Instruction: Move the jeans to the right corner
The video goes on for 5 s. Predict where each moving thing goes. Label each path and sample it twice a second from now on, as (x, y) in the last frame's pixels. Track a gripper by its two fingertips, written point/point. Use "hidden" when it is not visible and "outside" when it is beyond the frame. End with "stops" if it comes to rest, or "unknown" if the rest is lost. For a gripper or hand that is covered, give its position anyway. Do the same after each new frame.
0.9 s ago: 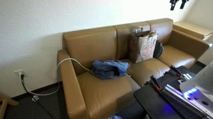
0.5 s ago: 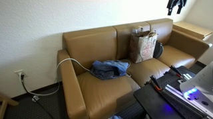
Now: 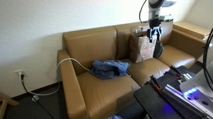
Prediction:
blue jeans: (109, 69) (109, 69) (109, 69) (109, 69) (109, 69) (109, 69) (107, 70) (101, 71) (97, 72) (95, 73) (93, 75)
black two-finger gripper: (151, 42)/(158, 41) (141, 52)/(149, 51) (139, 55)/(147, 54) (133, 66)/(141, 65) (127, 72)/(136, 72) (126, 72)/(135, 72) (121, 71)/(129, 72) (111, 70)/(118, 72) (104, 69)/(109, 74) (100, 70)/(104, 76) (98, 73)/(100, 81)

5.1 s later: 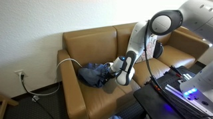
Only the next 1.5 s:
black two-finger gripper: (98, 73)/(100, 82) (94, 76)/(93, 85) stops

